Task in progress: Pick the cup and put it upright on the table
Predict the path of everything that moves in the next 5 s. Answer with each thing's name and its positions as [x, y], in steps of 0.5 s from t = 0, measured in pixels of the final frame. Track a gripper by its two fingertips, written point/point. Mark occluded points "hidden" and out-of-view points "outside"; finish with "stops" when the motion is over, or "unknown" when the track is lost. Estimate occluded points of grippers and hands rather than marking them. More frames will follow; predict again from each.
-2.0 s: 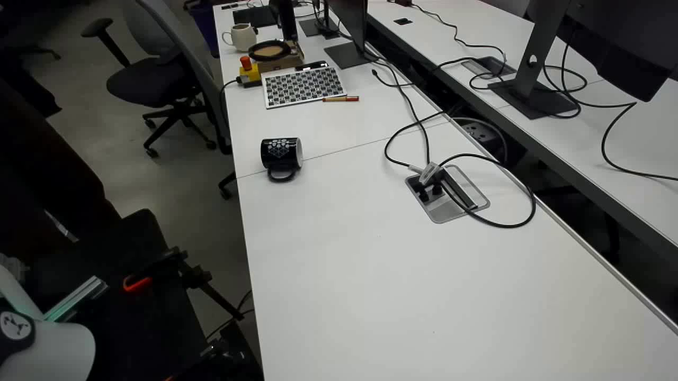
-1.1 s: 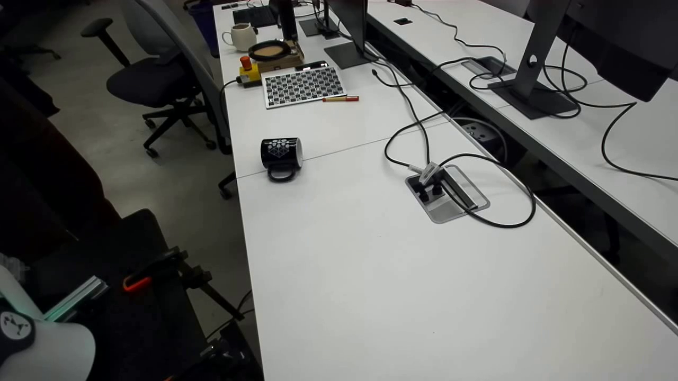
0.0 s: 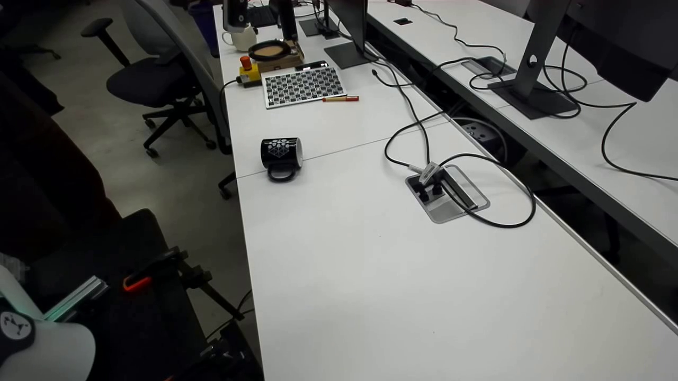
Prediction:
gripper: [235, 33]/[184, 10] [225, 78]/[181, 39] [263, 102]/[228, 69] [287, 109]/[255, 79] [286, 112]/[252, 83] [291, 131]/[259, 102] [310, 133]/[282, 106] [315, 139]/[290, 114] [316, 149]/[292, 124] [309, 150]/[287, 124] [310, 149]/[289, 124]

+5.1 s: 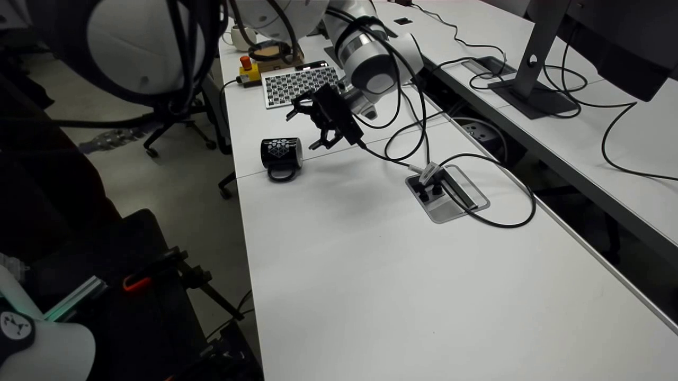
black patterned mug: [281, 157] [281, 157] [281, 157] [281, 157] [280, 156] [277, 155] [275, 154] [274, 153] [282, 150] [290, 146] [302, 144]
gripper: [309, 150]/[288, 124] [307, 151]/[286, 124] [304, 151]/[284, 124] [299, 152]/[280, 124] [294, 152]/[275, 124] [291, 153]/[273, 125] [286, 149]/[274, 131] [279, 142]/[277, 139] [279, 137]/[278, 134] [285, 135]/[284, 132] [302, 129]/[301, 126]

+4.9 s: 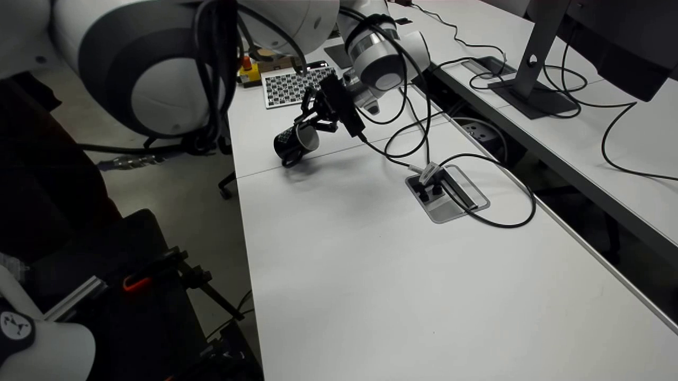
black patterned mug: [296, 144] [321, 145] [344, 147] [359, 156] [364, 166] [360, 173] [356, 174] stops
gripper: [297, 130]/[296, 127] [319, 129]/[317, 127] [341, 132]/[338, 130] [352, 139]/[350, 138] [355, 152]/[353, 151] [350, 159]/[348, 158] [345, 160]/[343, 159] [346, 160]/[329, 150] [357, 147]/[330, 133] [348, 111]/[317, 93] [350, 93]/[316, 68]

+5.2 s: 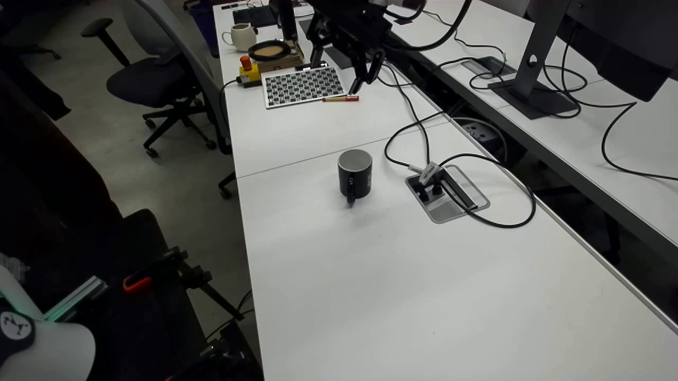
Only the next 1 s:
gripper: [352, 95]/[317, 70] [368, 103]/[332, 76] [376, 118]/[340, 94]

